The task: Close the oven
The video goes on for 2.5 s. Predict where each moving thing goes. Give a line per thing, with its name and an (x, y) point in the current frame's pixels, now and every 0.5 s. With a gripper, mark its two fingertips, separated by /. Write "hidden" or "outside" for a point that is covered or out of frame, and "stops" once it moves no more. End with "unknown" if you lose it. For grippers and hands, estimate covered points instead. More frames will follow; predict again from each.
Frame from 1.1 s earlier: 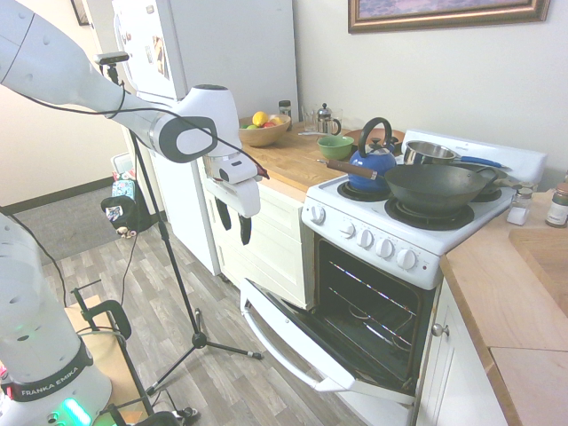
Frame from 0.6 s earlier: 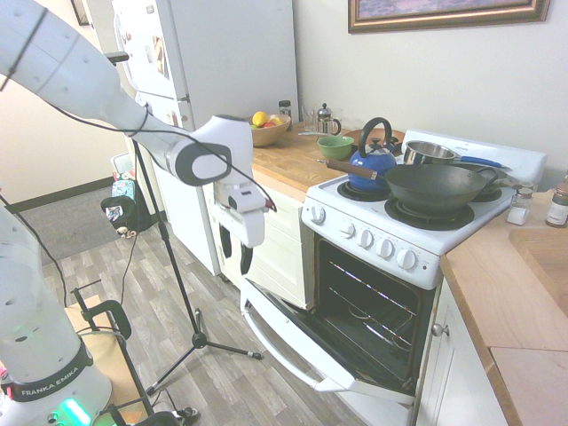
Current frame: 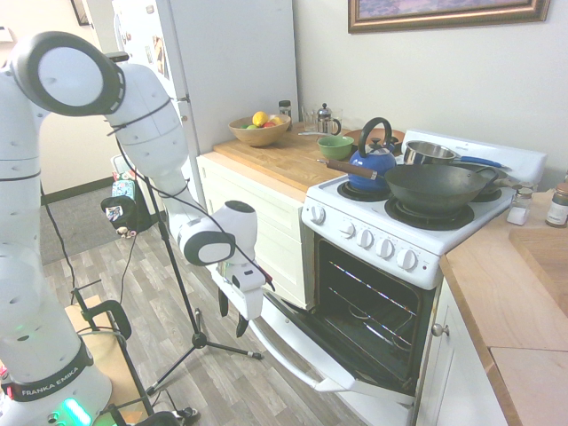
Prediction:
white oven door: (325, 346) (325, 346) (325, 346) (331, 341) (345, 329) (354, 323)
gripper: (239, 333)/(225, 314) (260, 333)/(245, 315) (269, 348)/(254, 330) (284, 340)/(268, 323) (300, 304)/(283, 290) (312, 258)/(295, 246)

